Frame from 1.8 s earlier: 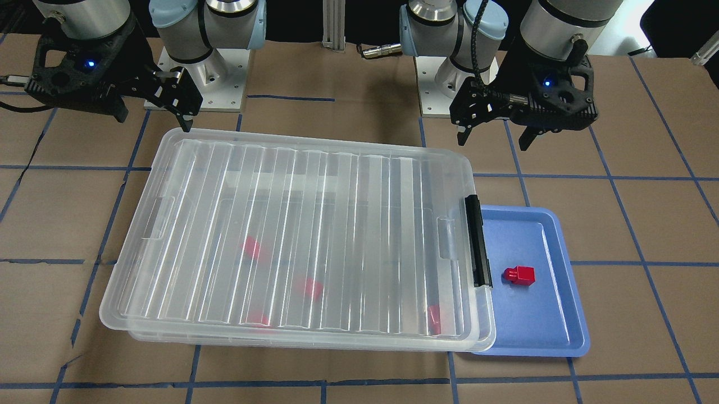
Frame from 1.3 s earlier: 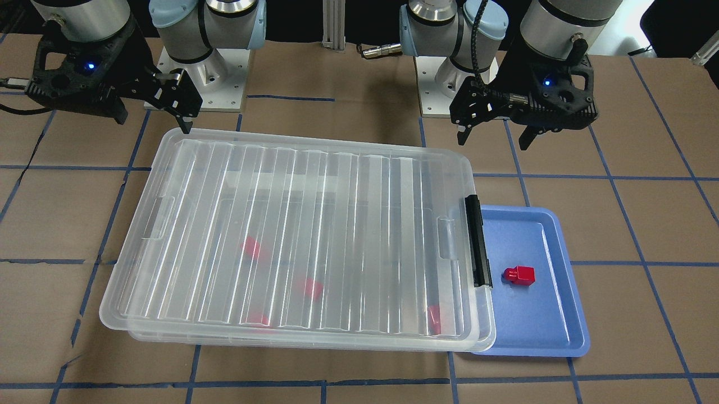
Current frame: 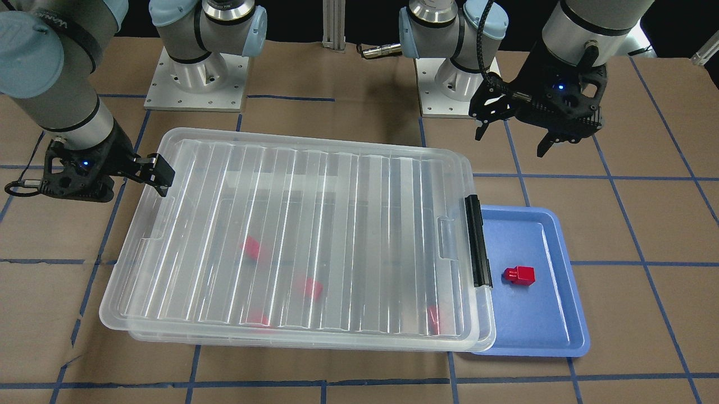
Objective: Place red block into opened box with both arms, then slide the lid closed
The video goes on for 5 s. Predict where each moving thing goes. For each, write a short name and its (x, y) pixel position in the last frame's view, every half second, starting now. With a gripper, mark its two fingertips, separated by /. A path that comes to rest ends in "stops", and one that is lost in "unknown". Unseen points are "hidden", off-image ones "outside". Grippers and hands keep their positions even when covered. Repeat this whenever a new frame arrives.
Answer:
red block: (519, 275) (519, 275) (519, 275) (519, 275) (519, 275) (519, 275) (519, 275) (521, 277) (513, 267) (500, 249) (472, 245)
clear ribbed plastic lid: (302, 235) (302, 235) (297, 235) (290, 235) (282, 235) (258, 234) (235, 233) (212, 232) (198, 231) (191, 231) (189, 231)
robot's left gripper: (535, 153)/(479, 138) (560, 183)/(512, 151) (564, 224)/(529, 186) (545, 262)/(524, 221) (540, 281)/(526, 240) (531, 286)/(522, 248) (520, 291)/(514, 256) (522, 291)/(519, 266) (536, 279)/(533, 263) (525, 259)/(520, 241) (458, 246)/(453, 228)
robot's right gripper: (163, 191)/(114, 186) (154, 196)/(105, 193) (157, 195)/(109, 192) (148, 194)/(99, 192) (129, 196)/(79, 196) (104, 195)/(53, 196) (86, 191)/(34, 193) (71, 189)/(18, 190) (55, 185)/(2, 185) (43, 183)/outside (17, 173)/outside

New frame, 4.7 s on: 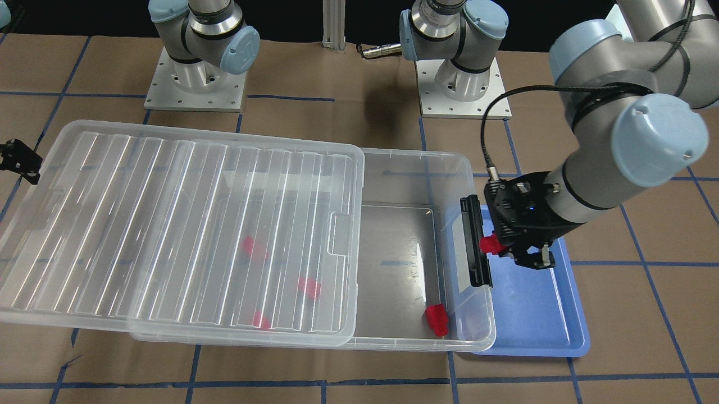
red block: (495, 244) (460, 246) (426, 249) (402, 251) (401, 253) stops
robot's left gripper: (503, 253)/(497, 235) (444, 245)/(439, 228) (417, 253)/(414, 237) (404, 259)/(401, 244) (407, 269)/(401, 241) (421, 260)/(410, 220) (446, 206)/(429, 163) (472, 183)/(449, 139) (494, 170)/(459, 131) (510, 166)/(460, 138) (520, 149)/(462, 136)
robot's right gripper: (34, 181)/outside (24, 169)/outside (94, 155)/(34, 146) (167, 146)/(108, 138) (186, 139)/(127, 133) (189, 137)/(130, 131) (185, 139)/(126, 133) (146, 146)/(85, 143) (72, 156)/(11, 153) (18, 172)/outside (13, 183)/outside

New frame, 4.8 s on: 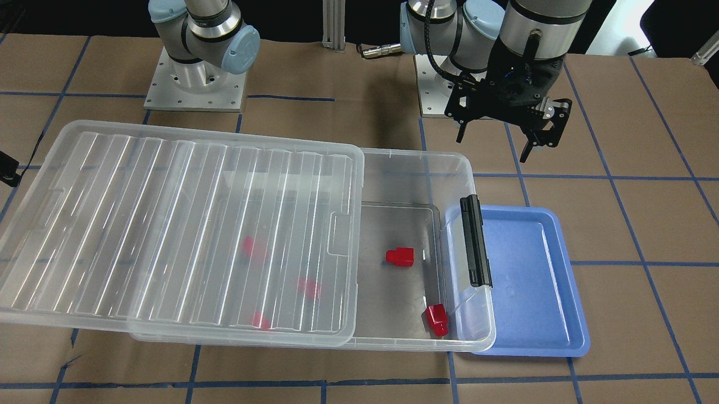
clear ribbed plastic lid: (189, 231) (189, 231) (189, 231) (194, 231) (201, 231) (219, 232) (236, 233) (254, 234) (271, 234) (289, 235) (295, 235)
robot's left gripper: (519, 158)/(462, 140) (520, 135)/(462, 130) (520, 133)/(462, 130) (515, 136)/(459, 132) (519, 139)/(463, 133) stops
robot's right gripper: (14, 181)/outside (15, 184)/outside (23, 184)/outside (32, 182)/outside (48, 183)/(1, 178) (65, 187)/(18, 184) (83, 189)/(36, 189) (102, 189)/(54, 190) (121, 189)/(73, 190) (134, 185)/(88, 187) (142, 184)/(98, 187)

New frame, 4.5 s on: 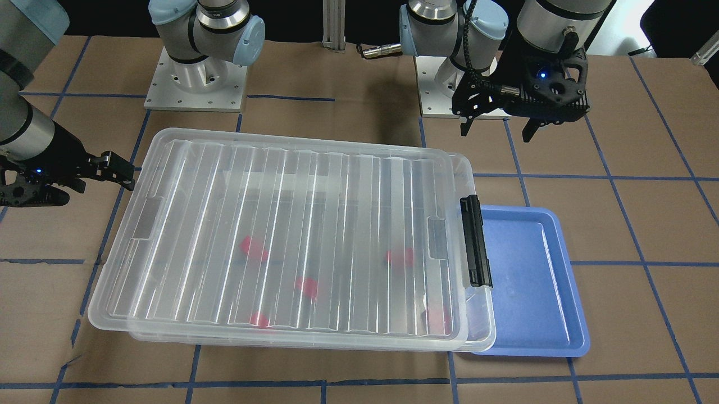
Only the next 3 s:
clear ribbed plastic lid: (289, 235) (295, 235) (301, 235) stops
robot's right gripper: (134, 185)/(88, 187) (142, 184)/(98, 187) (141, 183)/(95, 187) (115, 174)/(61, 175) (158, 155)/(100, 151) (186, 144)/(127, 136) (184, 140)/(124, 132)

